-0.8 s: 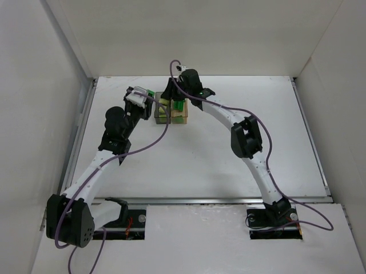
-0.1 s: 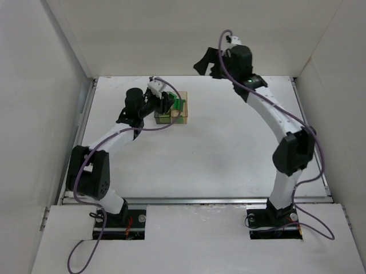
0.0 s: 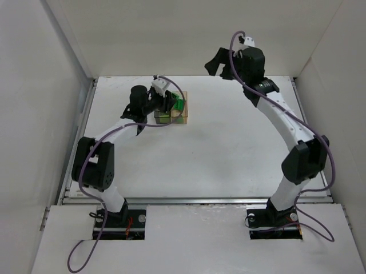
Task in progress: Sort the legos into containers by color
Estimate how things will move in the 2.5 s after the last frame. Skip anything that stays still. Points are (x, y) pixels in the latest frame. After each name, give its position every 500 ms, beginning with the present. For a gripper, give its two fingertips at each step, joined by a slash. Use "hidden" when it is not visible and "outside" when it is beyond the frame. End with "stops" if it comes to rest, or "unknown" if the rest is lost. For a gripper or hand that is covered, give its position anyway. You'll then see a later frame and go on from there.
dark green lego brick: (175, 97) hidden (182, 104) stops
robot's left gripper: (172, 96)/(176, 99) (175, 98)/(183, 102) (160, 87)/(178, 91) (60, 94)/(82, 81) (74, 113)/(95, 102) (79, 117)/(99, 106)
robot's right gripper: (205, 66)/(221, 68) (213, 86)/(230, 87) (234, 82)/(254, 85) (279, 84)/(298, 96) (282, 88)/(300, 101) (282, 87)/(301, 100)

